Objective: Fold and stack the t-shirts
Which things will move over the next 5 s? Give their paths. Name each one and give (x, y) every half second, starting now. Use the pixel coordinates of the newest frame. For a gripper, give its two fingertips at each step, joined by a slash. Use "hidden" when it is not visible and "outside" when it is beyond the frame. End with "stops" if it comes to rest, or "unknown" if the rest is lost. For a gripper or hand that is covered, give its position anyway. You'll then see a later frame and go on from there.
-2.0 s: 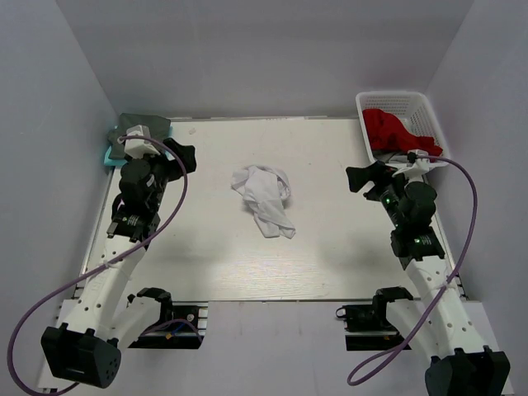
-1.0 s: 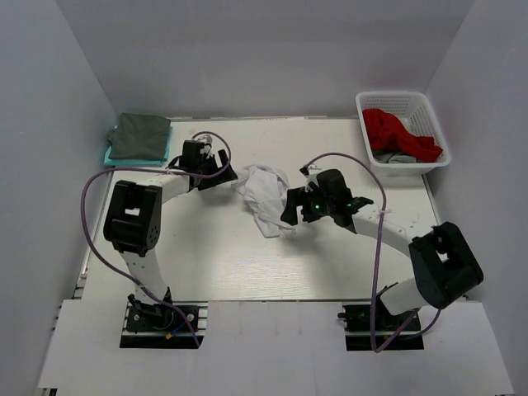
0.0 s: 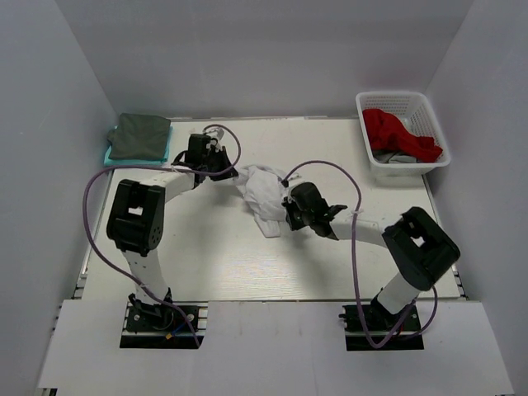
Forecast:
white t-shirt: (266, 196) (260, 190) (250, 195) (263, 221) (263, 231) stops
robot's left gripper: (238, 174)/(238, 174) (216, 141)/(216, 141) (155, 134)/(155, 134) (160, 126)/(160, 126) (200, 183)/(204, 182) (201, 193)/(224, 185) (218, 257)/(240, 251) (222, 261)/(243, 255) (219, 248)/(240, 242) (216, 249)/(237, 245) (221, 247)/(241, 248)
robot's right gripper: (288, 218)/(288, 218) (317, 180)/(317, 180) (368, 158)/(368, 158) (363, 155)/(363, 155) (323, 198)/(323, 198) (325, 197)/(325, 197) (323, 200)/(323, 200) stops

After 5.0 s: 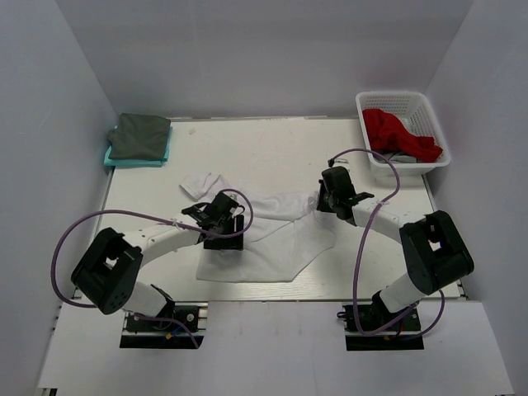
white t-shirt: (260, 231) (260, 231) (260, 231) (266, 229) (275, 182) (281, 201) (295, 216) (289, 230) (289, 228) (285, 216) (277, 191)
robot's left gripper: (221, 248)/(242, 248) (224, 245)/(235, 245) (229, 237)/(229, 237) (221, 187)/(221, 187) (191, 139)/(191, 139) (171, 159)/(171, 159) (209, 127)/(209, 127) (198, 157)/(222, 156) (201, 172)/(226, 169) (202, 193)/(226, 188) (196, 159)/(217, 153)
robot's right gripper: (321, 202)/(321, 202) (321, 202)/(321, 202) (323, 203)/(323, 203) (334, 180)/(334, 180) (390, 124)/(390, 124) (442, 123)/(442, 123) (368, 89)/(368, 89) (313, 147)/(332, 146) (312, 159)/(336, 159) (313, 195)/(336, 196) (297, 161)/(319, 162)

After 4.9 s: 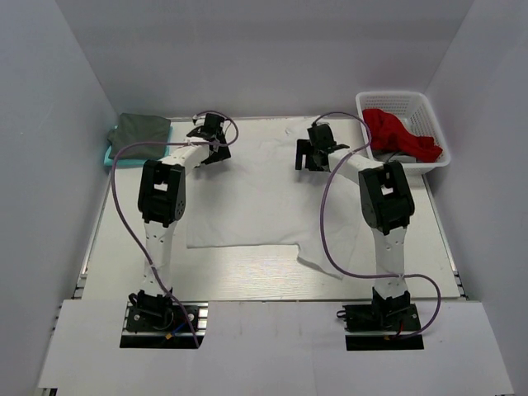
white t-shirt: (277, 193) (276, 184) (276, 183) (276, 183) (276, 183) (276, 183) (276, 183) (274, 181) (272, 175) (271, 168) (269, 165)
robot's left gripper: (198, 165)/(219, 159) (186, 158)/(209, 152) (177, 238)/(199, 224) (182, 242)/(199, 227) (187, 238)/(189, 237) (189, 236)/(189, 236) (189, 237)/(189, 237) (189, 229)/(189, 229) (190, 207)/(190, 207) (188, 190)/(188, 190) (177, 184)/(194, 167)
robot's right gripper: (300, 167)/(322, 168) (298, 156)/(321, 156) (317, 190)/(340, 193) (321, 197)/(344, 202) (329, 211)/(353, 218) (324, 255)/(347, 261) (326, 263)/(326, 263) (328, 233)/(328, 233) (334, 192)/(334, 192) (330, 163)/(330, 163) (311, 143)/(326, 147)

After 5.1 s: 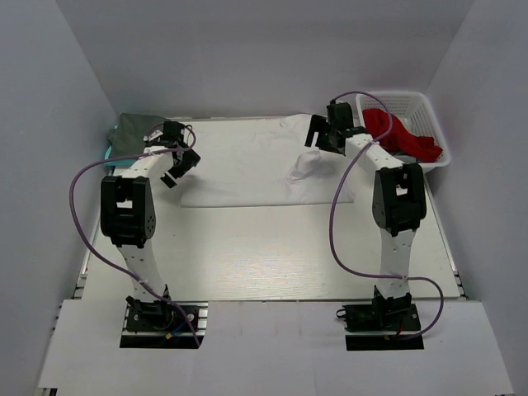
white t-shirt: (269, 164) (269, 164) (269, 163) (269, 163) (268, 166) (269, 199) stops
robot's left gripper: (175, 183)/(193, 166) (181, 188)/(200, 172) (178, 187)/(199, 172) (193, 193)/(212, 180) (192, 201)/(211, 188) (184, 223)/(205, 208) (179, 218)/(200, 201) (180, 221)/(200, 205) (175, 199)/(196, 183) (174, 167)/(194, 154) (178, 168)/(195, 156)
robot's right gripper: (307, 144)/(328, 149) (291, 172)/(310, 175) (277, 155)/(296, 155) (315, 180)/(337, 184) (324, 189)/(343, 198) (327, 215)/(348, 222) (287, 210)/(304, 210) (272, 202)/(288, 203) (274, 191)/(292, 192) (299, 137)/(321, 140) (305, 128)/(326, 130)

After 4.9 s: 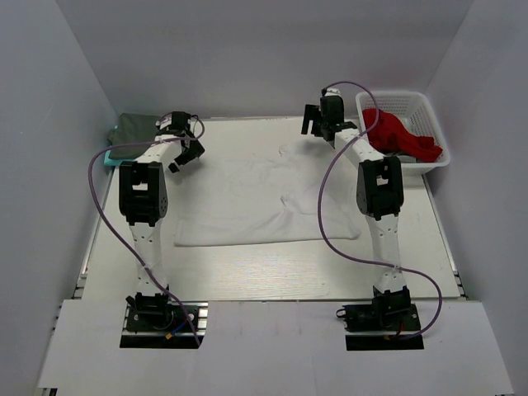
white t-shirt: (269, 199) (269, 199) (269, 198) (269, 198) (268, 203) (267, 208) (267, 213) (267, 215) (267, 215) (261, 210) (270, 216)
robot's left gripper: (177, 170)/(196, 157) (184, 163)/(192, 158) (190, 161)/(190, 161) (192, 168)/(192, 168) (190, 166)/(190, 166) (184, 173)/(184, 173) (180, 174)/(180, 174) (156, 213)/(176, 197) (182, 187)/(202, 173) (198, 224)/(218, 210) (238, 270)/(259, 266)
robot's right gripper: (306, 128)/(327, 130) (307, 134)/(323, 135) (314, 138)/(314, 138) (312, 136)/(312, 136) (326, 158)/(326, 158) (341, 173)/(341, 173) (342, 180)/(342, 180) (322, 218)/(342, 219) (314, 214)/(335, 219) (308, 191)/(328, 200) (285, 160)/(303, 159)

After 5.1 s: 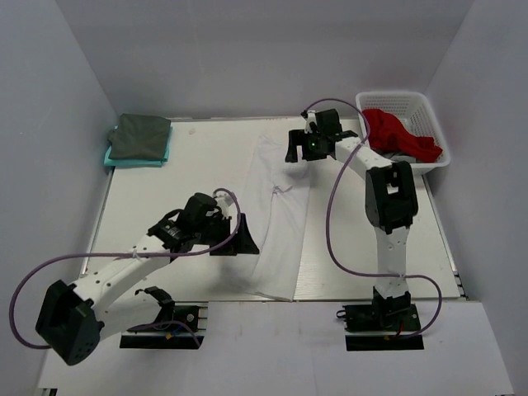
white t-shirt: (274, 219) (272, 216) (273, 207) (276, 196) stops
robot's left gripper: (238, 253)/(258, 252) (215, 241)/(240, 237) (218, 242)/(242, 238) (224, 259)/(247, 256) (207, 261)/(229, 250) (197, 270)/(219, 256) (197, 269)/(220, 256) (197, 269)/(220, 257) (200, 268)/(224, 257) (218, 260)/(243, 255) (241, 266)/(262, 267)
robot's right gripper: (286, 160)/(305, 158) (278, 204)/(299, 202) (276, 182)/(296, 183) (289, 193)/(310, 192) (256, 244)/(279, 234) (250, 252)/(273, 242) (264, 251)/(277, 246) (272, 250)/(272, 250) (284, 255)/(291, 253) (298, 250)/(324, 247) (303, 253)/(328, 254)

